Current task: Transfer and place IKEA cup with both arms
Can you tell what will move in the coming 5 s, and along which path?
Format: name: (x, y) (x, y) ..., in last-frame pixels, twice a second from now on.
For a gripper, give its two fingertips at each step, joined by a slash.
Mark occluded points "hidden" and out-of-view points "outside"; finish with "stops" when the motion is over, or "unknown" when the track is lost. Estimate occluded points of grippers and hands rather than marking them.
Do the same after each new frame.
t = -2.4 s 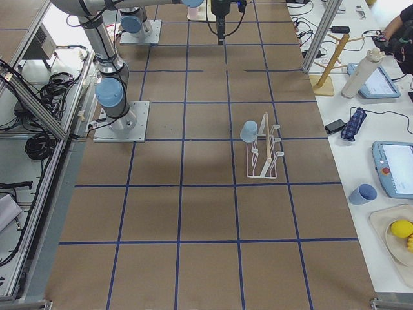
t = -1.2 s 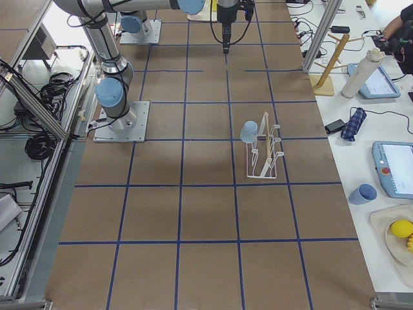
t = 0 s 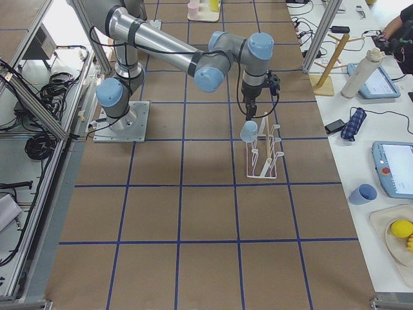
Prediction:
light blue cup: (249, 131) (249, 131) (249, 131) (249, 131) (249, 131) (250, 129) (251, 126) (248, 116) (239, 93) (230, 69) hidden
robot's right gripper: (246, 104)/(248, 120) (249, 117)/(252, 133) (249, 120)/(252, 137) (249, 121)/(252, 137) (249, 122)/(252, 137) (249, 125)/(251, 136) (252, 123)/(254, 134) (250, 110)/(252, 121) (240, 88)/(242, 100) (230, 60)/(230, 74) (227, 34)/(226, 49)

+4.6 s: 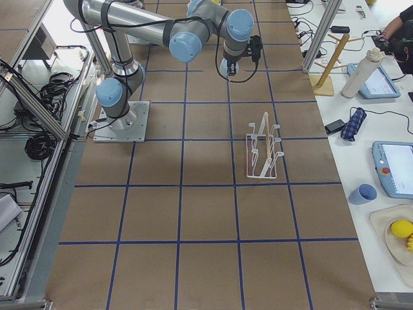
robot's left gripper: outside outside (215, 7)/outside (212, 17)/(218, 2) (213, 17)/(218, 0) (211, 20)/(216, 2) (209, 19)/(214, 0) (210, 17)/(214, 3) (211, 15)/(213, 5) (211, 12)/(214, 3) (212, 8)/(212, 8)
robot's right gripper: (229, 56)/(229, 70) (226, 30)/(226, 46) (224, 10)/(223, 26) outside/(220, 13) outside/(214, 11) stops

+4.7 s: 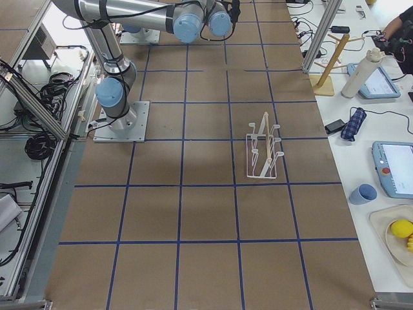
robot's left gripper: (212, 10)/(213, 6) (212, 8)/(212, 8) (213, 8)/(213, 7) (212, 9)/(213, 8) (212, 10)/(212, 10) (209, 12)/(210, 12) (212, 9)/(212, 9) (218, 3)/(218, 3) (222, 4)/(221, 4) (221, 8)/(220, 8) (219, 11)/(219, 11)
robot's right gripper: outside/(212, 9) outside/(212, 12) outside/(213, 13) outside/(216, 18) (212, 11)/(211, 33) (205, 36)/(205, 56) (207, 56)/(209, 73) (218, 56)/(221, 68) (228, 46)/(230, 58) (227, 40)/(227, 53) (224, 39)/(224, 53)

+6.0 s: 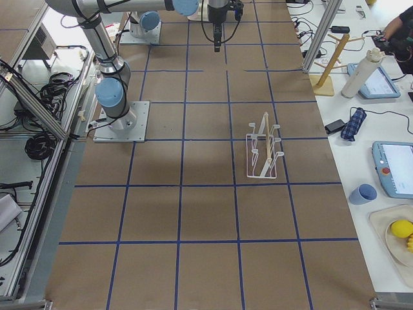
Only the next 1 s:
robot's left gripper: (223, 6)/(218, 9) outside outside

